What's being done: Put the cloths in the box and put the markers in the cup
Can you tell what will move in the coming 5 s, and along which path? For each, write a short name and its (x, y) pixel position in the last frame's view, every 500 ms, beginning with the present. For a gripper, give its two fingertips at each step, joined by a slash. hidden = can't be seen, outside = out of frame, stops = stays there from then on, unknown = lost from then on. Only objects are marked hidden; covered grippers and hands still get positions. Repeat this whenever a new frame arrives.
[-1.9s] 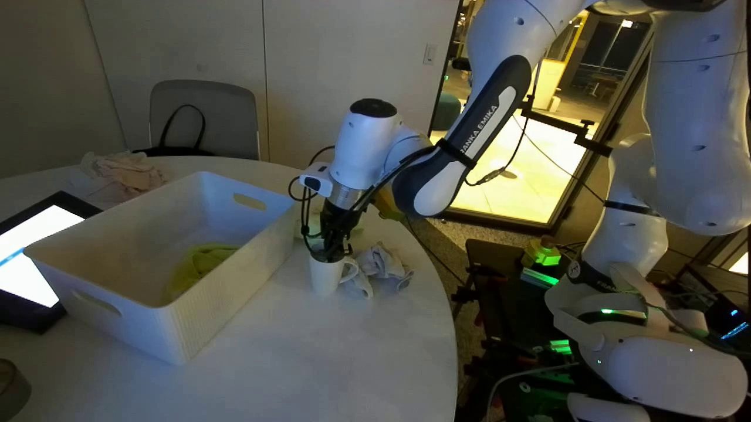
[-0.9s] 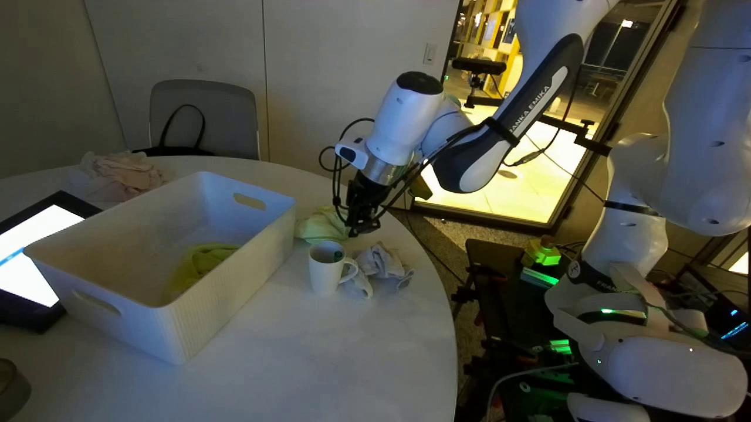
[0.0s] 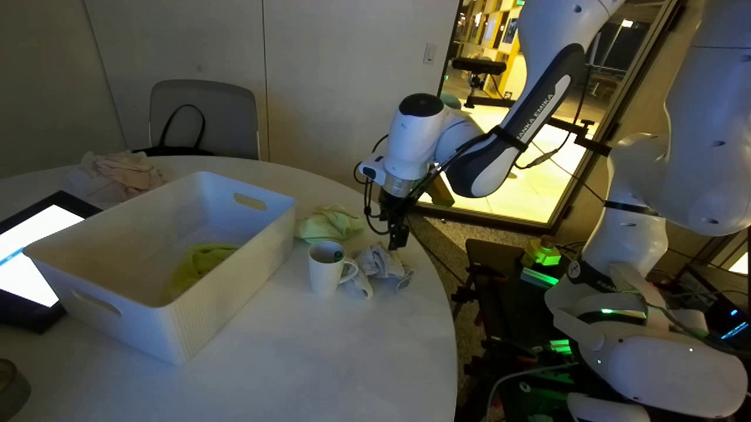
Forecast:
light green cloth: (327, 225) (327, 225) (327, 225) (327, 225) (327, 225) (327, 225) (327, 225) (327, 225) (326, 225) (320, 216) (306, 195)
gripper: (382, 221)/(391, 248) (393, 222)/(401, 249) (387, 213)/(392, 239) (368, 200)/(371, 223) (360, 181)/(364, 200) (354, 187)/(360, 204) (353, 199)/(360, 215) (346, 213)/(354, 227) (344, 217)/(350, 225) (343, 217)/(344, 218) (315, 185)/(316, 187)

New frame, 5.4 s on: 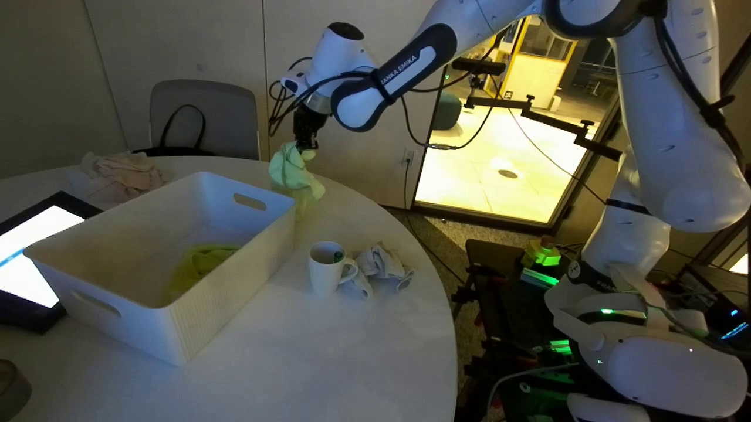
light green cloth: (295, 179) (287, 152) (281, 135) (272, 137) (255, 156) (241, 183) (233, 218) (225, 243) (219, 247) stops
gripper: (296, 151)/(297, 153) (287, 115)/(288, 117) (291, 85)/(291, 88) (269, 83)/(270, 86) (246, 92)/(247, 94) (228, 116)/(230, 119) (221, 120)/(227, 130) (255, 98)/(269, 125) (292, 105)/(303, 132) (305, 151)/(316, 173) (305, 177)/(315, 196)

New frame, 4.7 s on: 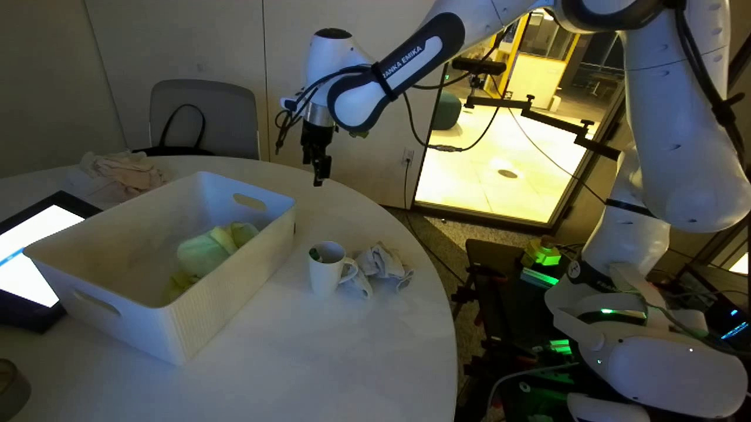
gripper: (306, 163)/(317, 184) (304, 180)/(313, 198) (299, 190)/(308, 207) (296, 203)/(304, 219) (296, 208)/(304, 224) (295, 214)/(303, 229) (296, 221)/(303, 235) (293, 216)/(299, 231) (282, 205)/(289, 221) (283, 212)/(289, 228) (283, 202)/(286, 219)

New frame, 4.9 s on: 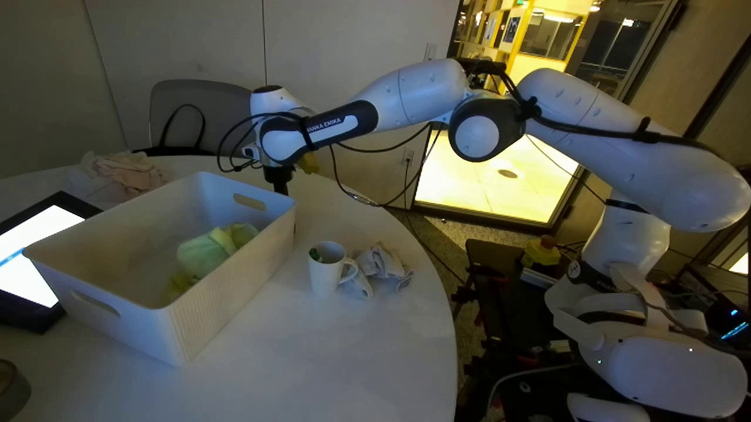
dark marker: hidden hidden hidden hidden (299, 212) (311, 213) (318, 209) (327, 219) (337, 236) (353, 240) (361, 238)
gripper: (283, 203)/(287, 220) (280, 207)/(280, 226) (279, 209)/(276, 228) (285, 200)/(282, 219) (298, 209)/(297, 219) (313, 215)/(313, 221) (315, 209)/(316, 215) (324, 218)/(326, 224) (332, 237)/(333, 244) (347, 240)/(348, 248) (353, 237)/(354, 246)

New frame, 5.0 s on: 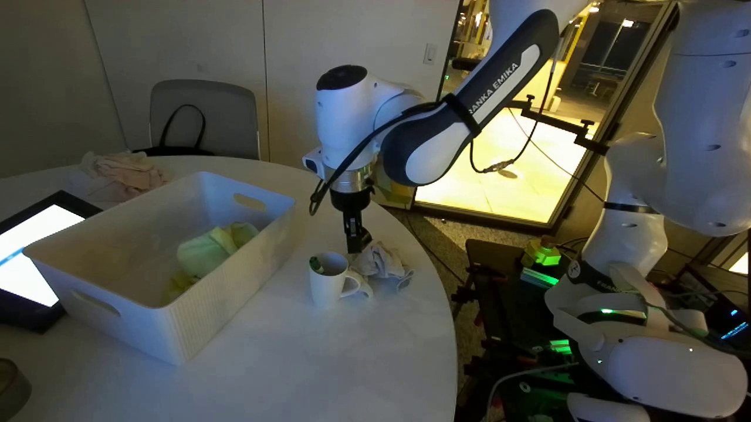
dark marker: (361, 238) (355, 249) (349, 260) (342, 260) (338, 258) (334, 256) (332, 256) (331, 258) hidden hidden hidden
gripper: (353, 237)/(354, 246) (352, 253)/(354, 264) (339, 258)/(340, 269) (331, 260)/(332, 271) (325, 252)/(326, 262) (320, 246)/(321, 256) (321, 245)/(321, 254) (320, 245)/(320, 257) (317, 234)/(317, 263) (325, 213)/(322, 241) (347, 195)/(344, 220)

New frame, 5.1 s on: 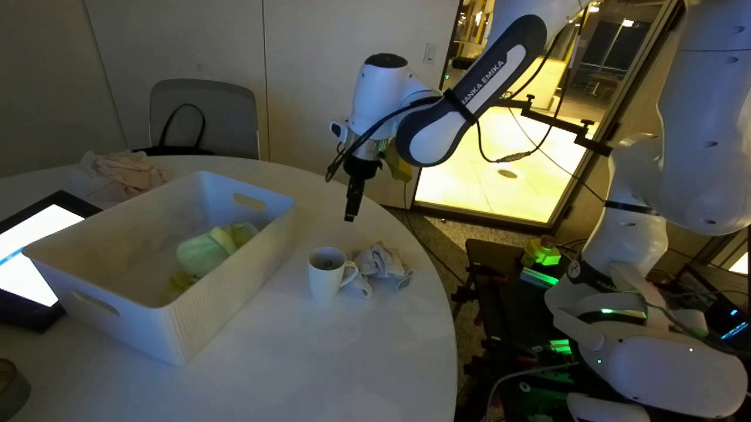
gripper: (351, 196)/(348, 220) (373, 194)/(377, 214) (376, 191)/(386, 209) (375, 200)/(384, 219) (384, 215)/(392, 236) (386, 222)/(397, 243) (389, 235)/(400, 258) (384, 251)/(397, 274) (379, 257)/(390, 277) (375, 260)/(379, 267) (364, 246)/(366, 249)

